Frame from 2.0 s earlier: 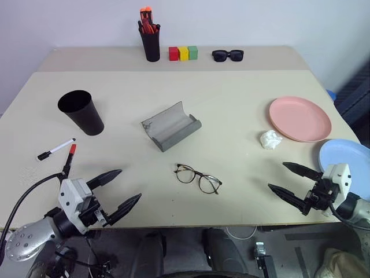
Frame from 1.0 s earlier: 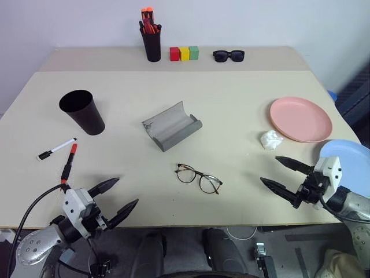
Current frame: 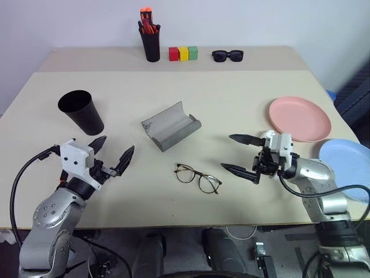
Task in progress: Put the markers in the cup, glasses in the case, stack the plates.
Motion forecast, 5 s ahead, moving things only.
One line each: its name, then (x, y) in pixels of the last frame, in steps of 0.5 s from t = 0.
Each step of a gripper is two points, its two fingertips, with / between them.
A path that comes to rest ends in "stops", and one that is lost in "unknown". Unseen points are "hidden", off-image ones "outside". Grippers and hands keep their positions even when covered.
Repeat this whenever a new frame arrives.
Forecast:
red and black marker: (68, 166) (68, 166) (68, 166) (68, 166) (68, 166) (79, 163) (108, 158) (100, 94) (73, 63) (61, 68) (52, 74)
left gripper: (106, 136)/(134, 145) (60, 155)/(92, 152) (55, 162)/(83, 158) (56, 161)/(80, 157) (65, 162)/(72, 161) (77, 159)/(83, 160) (107, 153)/(111, 156) (99, 93)/(104, 93) (70, 64)/(76, 64) (58, 69)/(64, 69) (50, 75)/(55, 75)
right gripper: (228, 136)/(220, 164) (199, 136)/(194, 164) (184, 138)/(181, 168) (183, 136)/(180, 166) (185, 135)/(180, 165) (186, 134)/(181, 163) (187, 132)/(182, 161) (191, 125)/(185, 152) (191, 113)/(183, 140) (188, 111)/(181, 138) (186, 111)/(179, 139)

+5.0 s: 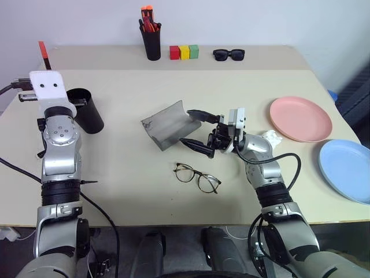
red and black marker: (52, 74) (55, 75) hidden (88, 109) (86, 110) (86, 110) (86, 110) (86, 109) (83, 109) (83, 109) hidden
white marker with black cap: (56, 149) (56, 149) (56, 149) (56, 149) (52, 150) (51, 151) (51, 151) (51, 151) (51, 158) (64, 178) (122, 85)
left gripper: (50, 75)/(55, 75) (53, 76)/(64, 75) (53, 76)/(78, 74) (37, 67)/(70, 62) (6, 108)/(28, 109) (31, 127)/(52, 144) (45, 137)/(62, 153) (51, 141)/(65, 155) (58, 149)/(61, 153) (69, 171)/(71, 175) (124, 78)/(125, 82)
right gripper: (186, 111)/(179, 139) (187, 111)/(179, 138) (187, 111)/(179, 138) (187, 112)/(179, 139) (182, 129)/(178, 157) (179, 135)/(176, 164) (180, 134)/(177, 164) (184, 134)/(181, 163) (187, 134)/(183, 163) (187, 132)/(182, 160) (193, 118)/(186, 144)

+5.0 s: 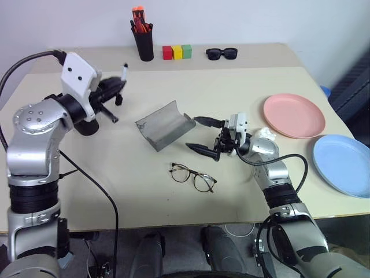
white marker with black cap: (122, 85) (69, 54) (57, 73) hidden hidden hidden hidden hidden hidden hidden hidden
gray glasses case: (167, 126) (167, 126) (167, 126) (167, 126) (167, 126) (167, 126) (167, 126) (170, 125) (160, 122) (171, 126) (171, 127)
left gripper: (124, 78)/(125, 82) (67, 47)/(72, 47) (53, 69)/(59, 68) (85, 89)/(93, 94) (123, 106)/(134, 118) (155, 120)/(169, 137) (169, 131)/(182, 149) (173, 140)/(176, 142) (156, 133)/(157, 137) (165, 139)/(166, 142) (163, 135)/(166, 145)
right gripper: (193, 118)/(186, 144) (190, 107)/(182, 133) (187, 105)/(180, 131) (197, 111)/(189, 136) (210, 119)/(201, 143) (222, 126)/(211, 149) (227, 125)/(214, 148) (228, 125)/(214, 148) (228, 123)/(214, 146) (232, 128)/(217, 151) (235, 132)/(220, 154)

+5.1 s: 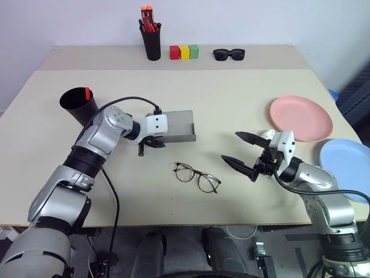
round-framed eyeglasses: (195, 178) (195, 178) (195, 178) (195, 178) (195, 178) (195, 178) (194, 180) (193, 183) (192, 186) stops
left gripper: (163, 134)/(166, 146) (162, 135)/(164, 159) (162, 143)/(164, 173) (157, 158)/(159, 189) (152, 166)/(154, 198) (148, 169)/(151, 200) stops
right gripper: (235, 133)/(221, 155) (223, 146)/(214, 170) (208, 159)/(205, 186) (202, 165)/(202, 187) (199, 166)/(198, 182) (198, 170)/(197, 178) (197, 174)/(197, 178) (194, 177)/(195, 181) stops

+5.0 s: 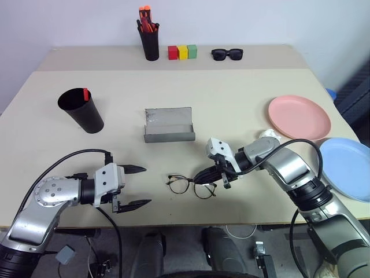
round-framed eyeglasses: (191, 186) (190, 183) (190, 184) (189, 184) (186, 184) (192, 156) (187, 131) (171, 121) (159, 114) (160, 121) (164, 125)
left gripper: (147, 170)/(151, 200) (147, 170)/(152, 200) (148, 171)/(153, 201) (148, 171)/(153, 202) (146, 173)/(152, 203) (142, 163)/(151, 191) (135, 154)/(149, 177) (128, 148)/(147, 167) (121, 144)/(144, 158) (116, 147)/(141, 160) (116, 146)/(140, 160)
right gripper: (193, 178)/(194, 182) (191, 174)/(192, 179) (189, 170)/(191, 183) (191, 174)/(192, 186) (188, 181)/(189, 185) (194, 156)/(195, 159) (189, 133)/(190, 136) (174, 123)/(175, 126) (162, 117)/(162, 120) (161, 124)/(161, 127) (165, 127)/(166, 131)

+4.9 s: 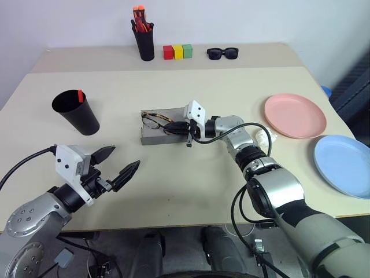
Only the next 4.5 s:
gray glasses case: (165, 126) (166, 127) (166, 128) (166, 129) (168, 129) (171, 127) (172, 128) (175, 132) (177, 138) (180, 144)
round-framed eyeglasses: (162, 124) (170, 127) (170, 130) (168, 133) (169, 133) (173, 132) (174, 133) (176, 137) hidden hidden
left gripper: (116, 147)/(140, 160) (116, 146)/(141, 159) (115, 150)/(139, 165) (115, 159)/(138, 177) (108, 110)/(123, 121) (131, 75)/(135, 78) (144, 95)/(147, 98) (154, 107)/(156, 110) (164, 97)/(166, 100) (174, 87)/(175, 90)
right gripper: (164, 127)/(164, 130) (171, 129)/(171, 132) (171, 126)/(171, 137) (171, 120)/(170, 143) (202, 111)/(195, 133) (217, 129)/(204, 150) (225, 129)/(209, 150) (231, 126)/(214, 146) (257, 119)/(235, 136) (283, 111)/(256, 125)

